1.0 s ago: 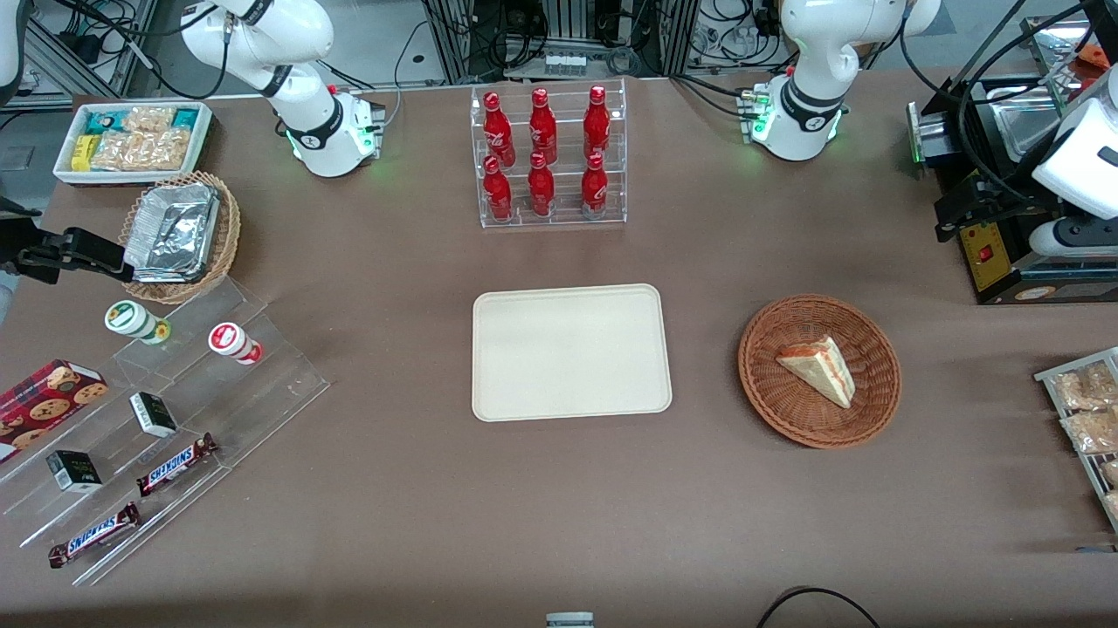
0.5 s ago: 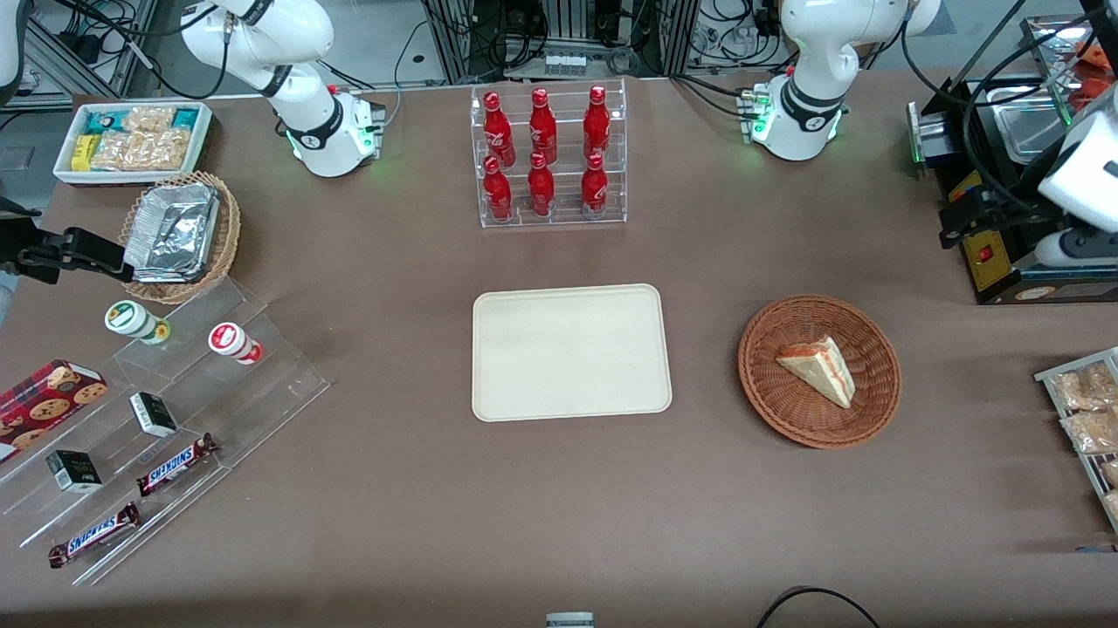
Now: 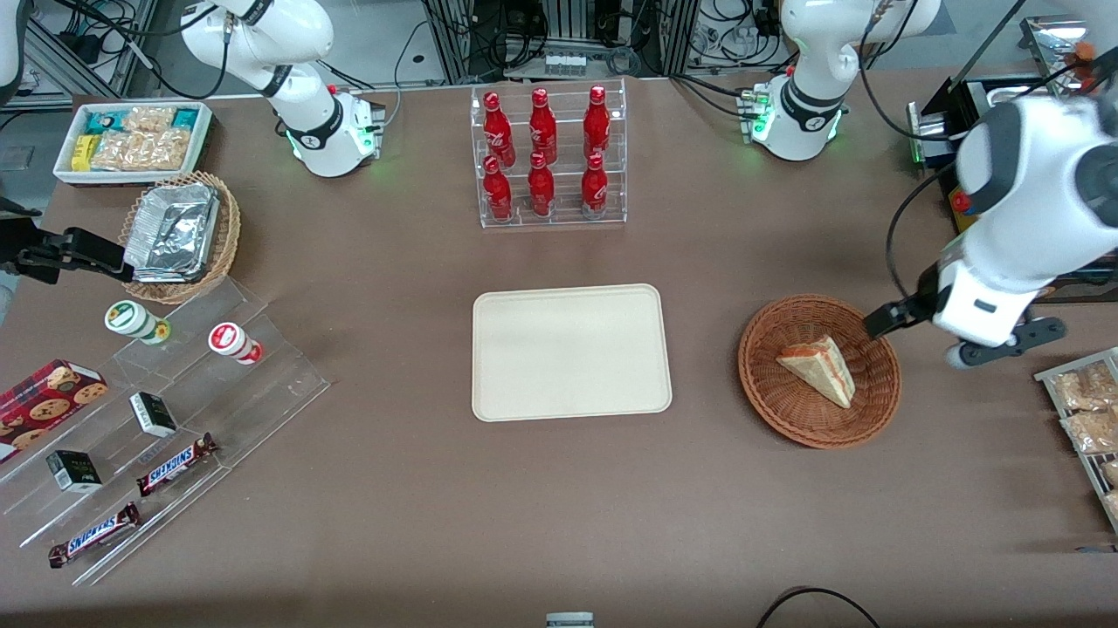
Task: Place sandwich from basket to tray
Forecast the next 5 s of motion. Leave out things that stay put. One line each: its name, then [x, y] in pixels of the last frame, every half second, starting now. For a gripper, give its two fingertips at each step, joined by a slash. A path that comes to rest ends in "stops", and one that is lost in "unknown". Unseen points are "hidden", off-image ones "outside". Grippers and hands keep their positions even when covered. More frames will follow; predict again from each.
triangular sandwich: [819, 370] [819, 370] [819, 370] [819, 370] [834, 366] [850, 362] [749, 349] [639, 337] [595, 341] [568, 344] [568, 344]
gripper: [872, 334]/[928, 315] [837, 359]/[868, 326] [819, 360]/[846, 329] [814, 368]/[839, 336] [810, 370]/[825, 351] [839, 357]/[847, 348] [766, 314]/[775, 309] [621, 305]/[630, 303] [572, 329]/[580, 328] [562, 325]/[569, 324] [554, 329]/[577, 327]

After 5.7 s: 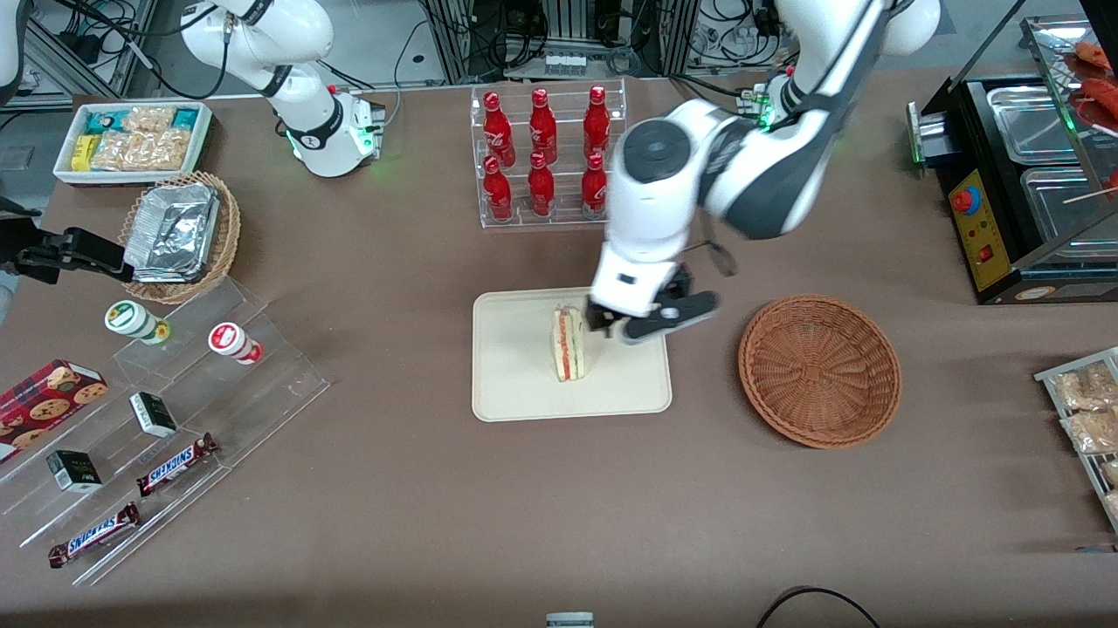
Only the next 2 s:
gripper: [609, 334]/[662, 314] [741, 320]/[798, 293] [875, 266]/[941, 251] [915, 253]/[986, 247] [918, 263]/[993, 261]

